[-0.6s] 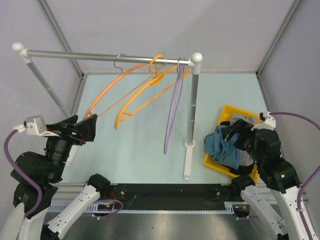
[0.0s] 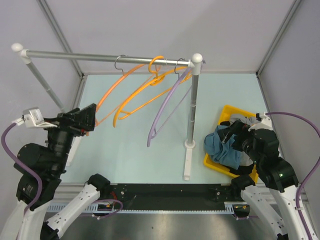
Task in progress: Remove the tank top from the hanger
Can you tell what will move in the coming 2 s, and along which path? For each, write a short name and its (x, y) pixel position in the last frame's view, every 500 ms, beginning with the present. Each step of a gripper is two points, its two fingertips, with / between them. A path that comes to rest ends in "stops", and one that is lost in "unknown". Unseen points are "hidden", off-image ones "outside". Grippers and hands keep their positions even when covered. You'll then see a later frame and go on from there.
coral orange hanger: (122, 91) (126, 98) (126, 100) (127, 101) (124, 97)
purple hanger: (171, 101) (169, 96) stops
robot's left gripper: (79, 107)/(95, 103) (79, 95)/(95, 85) (93, 108)/(104, 97) (127, 132)/(134, 126) (149, 152)/(153, 154)
robot's right gripper: (219, 131)/(234, 136) (217, 131)/(233, 137) (213, 135)/(228, 140) (197, 143)/(207, 148) (188, 151)/(195, 154)

